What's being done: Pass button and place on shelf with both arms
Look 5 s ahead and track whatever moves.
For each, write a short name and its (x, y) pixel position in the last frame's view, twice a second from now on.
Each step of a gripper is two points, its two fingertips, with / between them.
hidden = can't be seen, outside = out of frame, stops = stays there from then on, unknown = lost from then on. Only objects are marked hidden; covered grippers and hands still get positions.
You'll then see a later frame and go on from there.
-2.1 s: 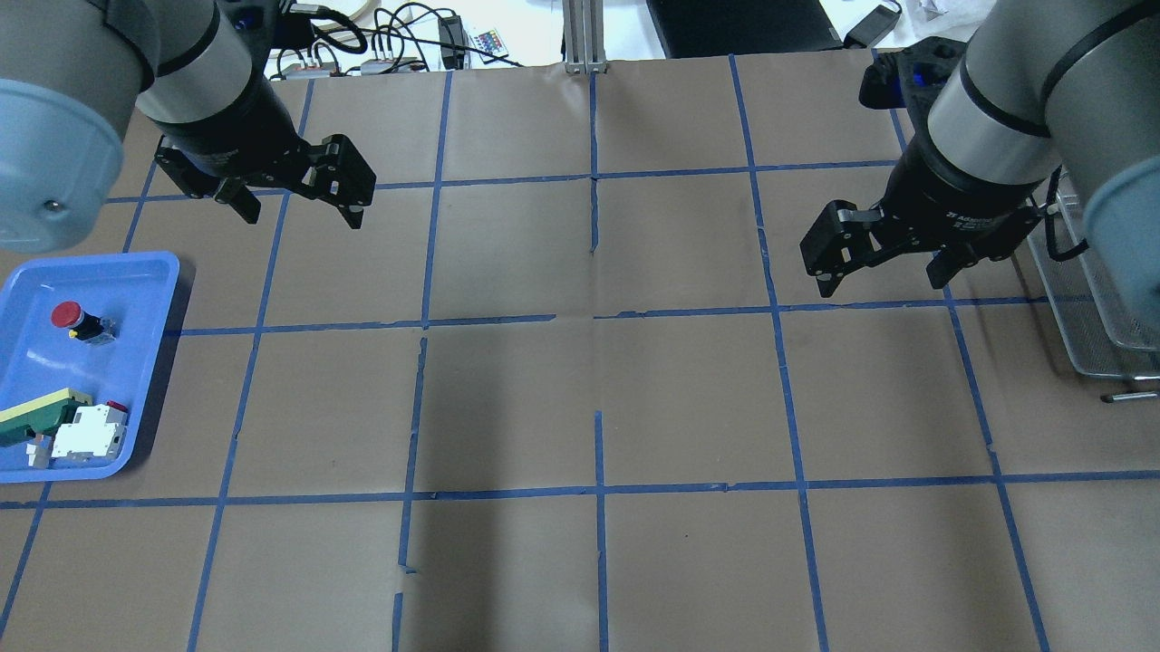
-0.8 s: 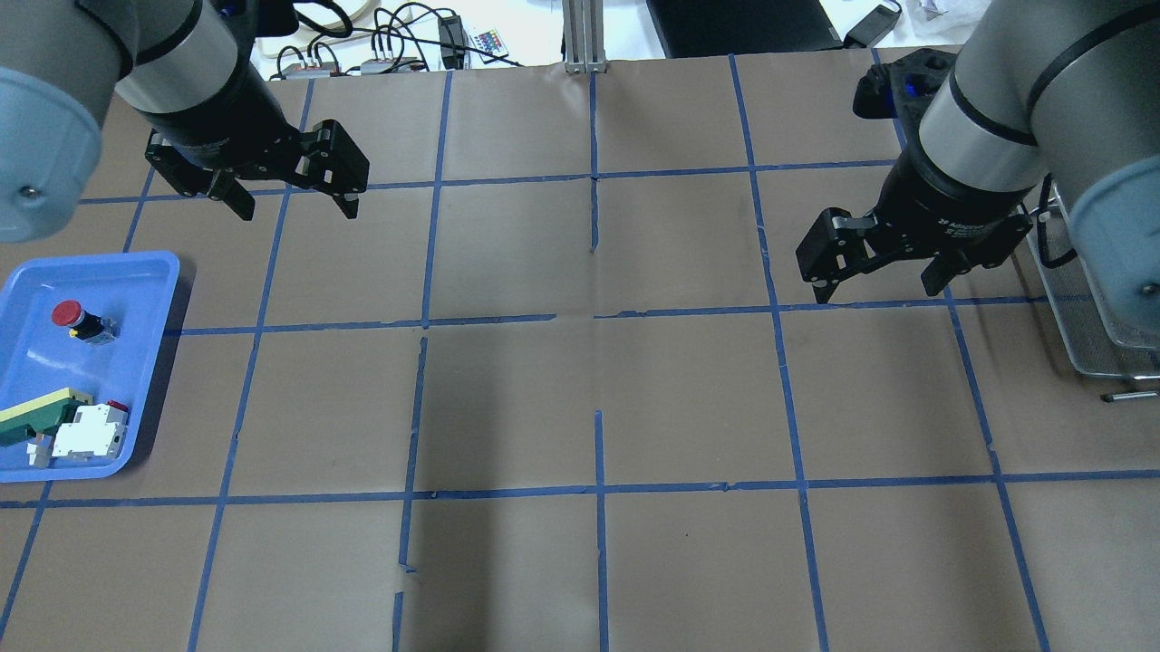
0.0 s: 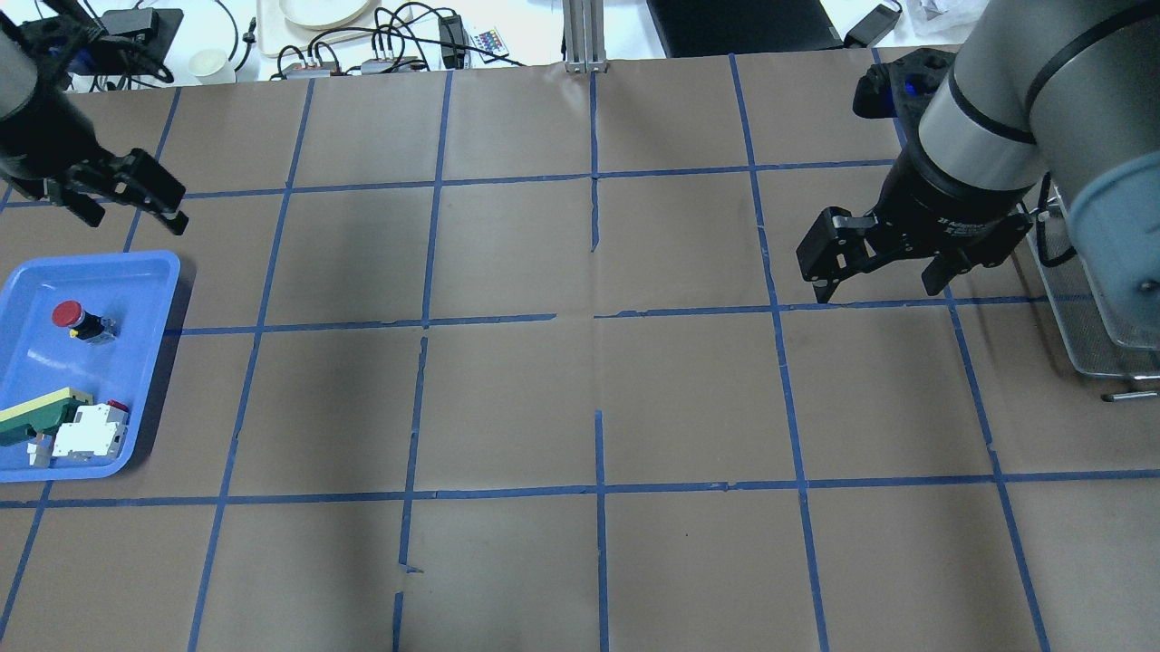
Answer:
red push button: (80, 322) (80, 322) (80, 322) (80, 322) (79, 321) (78, 317) (113, 307) (208, 276) (337, 251) (478, 241) (559, 254)
robot's left gripper: (103, 220)/(181, 228) (15, 243)/(71, 266) (17, 264)/(53, 303) (50, 294)/(78, 334) (62, 304)/(82, 338) (60, 310)/(70, 330) (95, 298)/(108, 313) (231, 261)/(245, 264) (392, 240)/(406, 227) (494, 253)/(503, 234) (556, 259)/(568, 237)
robot's right gripper: (824, 294)/(925, 288) (823, 296)/(924, 289) (823, 296)/(924, 289) (822, 296)/(923, 289) (821, 294)/(921, 288) (839, 284)/(942, 294) (827, 255)/(916, 298) (756, 208)/(815, 286) (739, 137)/(763, 232) (729, 122)/(730, 217) (723, 133)/(717, 224)

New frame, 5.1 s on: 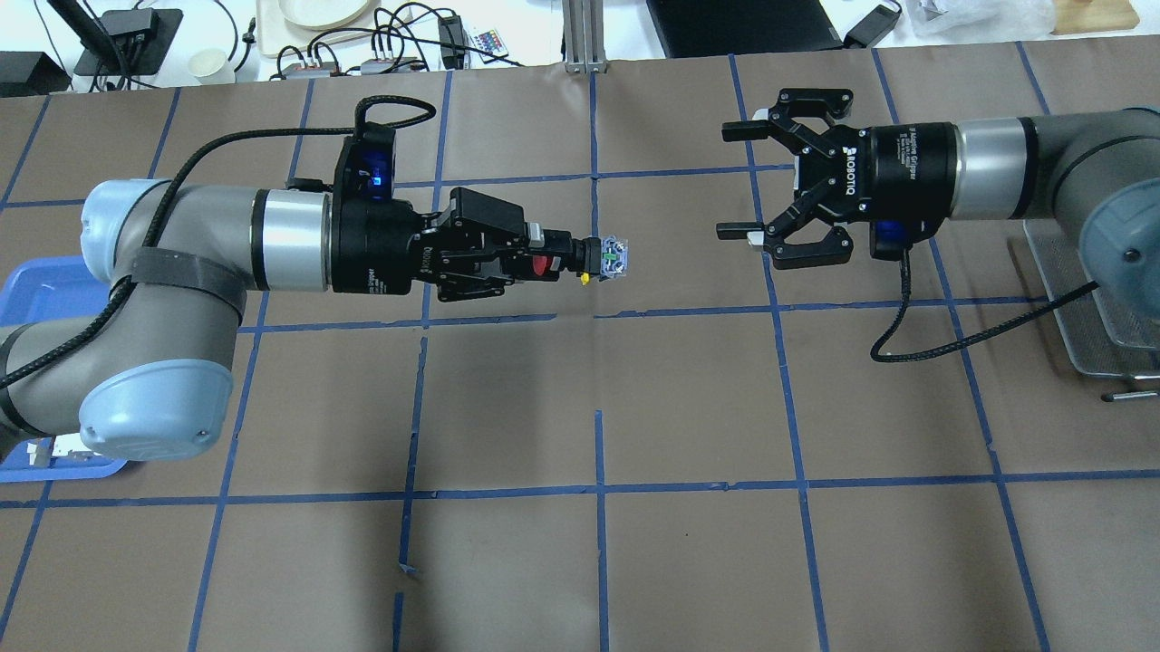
red push button: (580, 257) (588, 242) (597, 233) (605, 236) (605, 237) (605, 238) (605, 241) (605, 243) stops
robot's left gripper: (562, 267)/(574, 245) (570, 258)/(580, 232) (581, 249)/(591, 220) (589, 252)/(599, 224) stops
robot's right gripper: (722, 136)/(717, 227) (711, 150)/(709, 244) (678, 168)/(680, 268) (668, 182)/(671, 279) (660, 208)/(665, 302) (635, 221)/(644, 317) (631, 228)/(641, 324) (631, 223)/(640, 320) (630, 223)/(639, 319) (629, 216)/(637, 313) (627, 220)/(634, 312)

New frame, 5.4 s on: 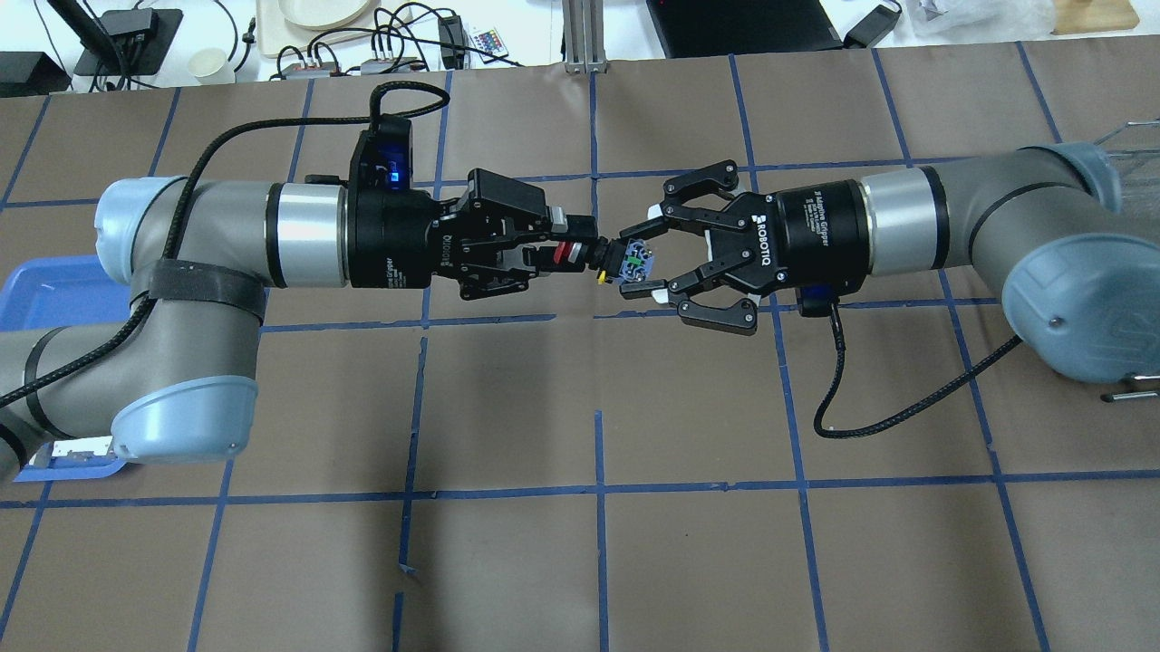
red push button: (605, 255) (610, 252) (616, 250) (698, 240) (858, 223) (1044, 206) hidden hidden hidden hidden (1158, 246)
robot's left gripper: (590, 259)/(601, 231) (590, 259)/(601, 231) (579, 267)/(597, 219) (526, 242)/(548, 179) (405, 216)/(445, 162) (287, 167)/(355, 121) (242, 162)/(336, 148) (240, 191)/(332, 188) stops
robot's right gripper: (620, 234)/(625, 298) (617, 242)/(620, 288) (623, 237)/(626, 279) (682, 224)/(686, 264) (838, 200)/(856, 237) (1052, 182)/(1090, 204) outside outside outside outside outside

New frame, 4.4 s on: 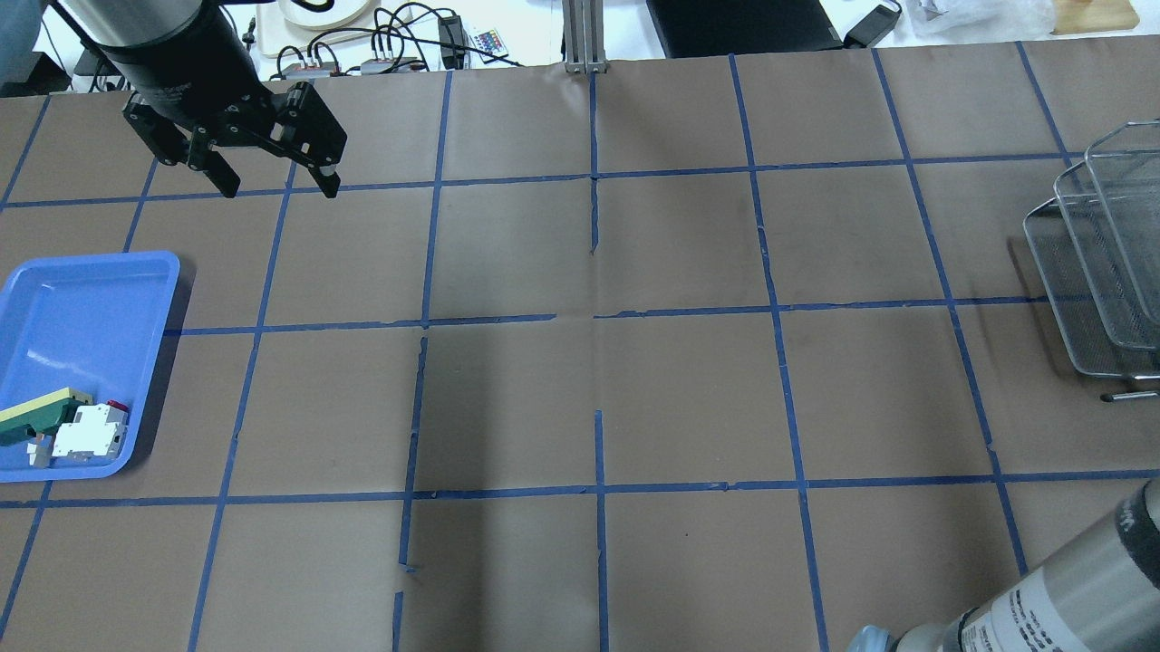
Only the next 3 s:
robot's right gripper: outside outside (1152, 109)/outside (937, 134)/(1041, 138) (831, 229)/(938, 236) (818, 276)/(925, 284) (818, 282)/(921, 285)

